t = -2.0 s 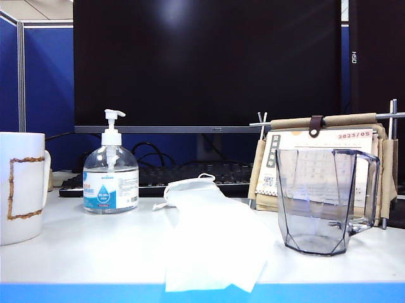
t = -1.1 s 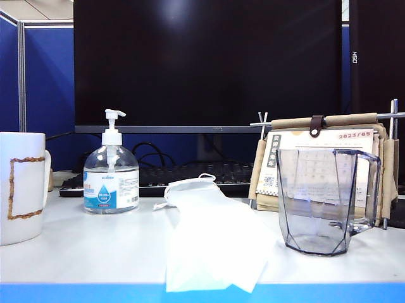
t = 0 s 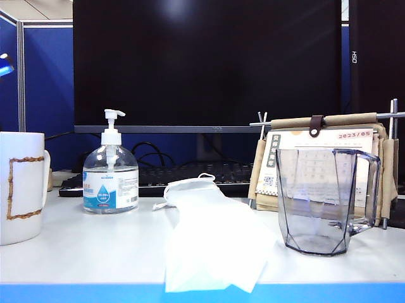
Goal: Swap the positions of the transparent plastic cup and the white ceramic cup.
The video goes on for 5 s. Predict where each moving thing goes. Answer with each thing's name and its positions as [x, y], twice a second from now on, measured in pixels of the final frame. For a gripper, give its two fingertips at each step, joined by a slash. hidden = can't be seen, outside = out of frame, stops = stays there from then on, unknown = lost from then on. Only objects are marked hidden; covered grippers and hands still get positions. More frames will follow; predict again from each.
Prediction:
white ceramic cup: [21, 187] [31, 177] [27, 180] [19, 182] stops
robot's left gripper: outside/[15, 161] outside outside outside stops
robot's right gripper: outside outside [375, 17]/[401, 54] outside outside outside [395, 175]/outside [380, 179]/outside [355, 199]/[393, 204] [348, 199]/[378, 201] [354, 200]/[356, 200]

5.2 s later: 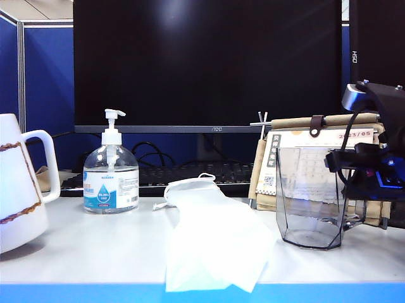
white ceramic cup: [18, 182] [37, 151] [88, 86] [186, 70] [268, 130] [307, 164] [319, 179] [317, 181] [336, 191] [341, 193] [341, 193]
transparent plastic cup: [316, 196] [310, 179] [293, 71] [323, 3] hidden hidden hidden hidden hidden hidden hidden
robot's left gripper: outside outside [69, 92]/[72, 90] [163, 86]/[166, 82] [269, 105]/[273, 103] [287, 147]/[291, 145] [289, 164]/[293, 163] [286, 166]/[290, 165] [290, 134]/[308, 126] [262, 124]/[279, 121] outside
robot's right gripper: [352, 200]/[354, 200] [344, 187]/[346, 187] [323, 84]/[324, 84] outside outside outside outside outside outside outside outside

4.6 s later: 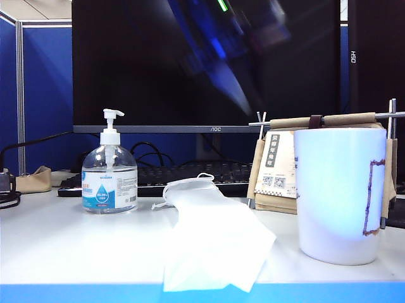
transparent plastic cup: hidden hidden [30, 19] [19, 62] [6, 148] [29, 159] [36, 178] [31, 191] stops
robot's left gripper: [244, 102]/[260, 100] outside outside stops
robot's right gripper: outside outside outside [25, 67]/[27, 68] [13, 142]/[16, 142] [72, 165]/[73, 166] [72, 194]/[73, 195] [62, 194]/[82, 196] [69, 183]/[101, 184] [91, 160]/[120, 160] outside

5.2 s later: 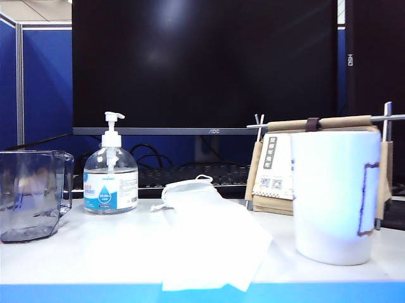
white ceramic cup: [335, 195] [332, 194] [342, 194] [342, 194] [345, 193] [359, 188] stops
robot's right gripper: outside outside outside outside [322, 125]/[322, 125] [337, 118]/[337, 118] [333, 118]/[333, 118] [345, 167]/[345, 168] [351, 124]/[351, 124] [403, 36]/[403, 36] outside

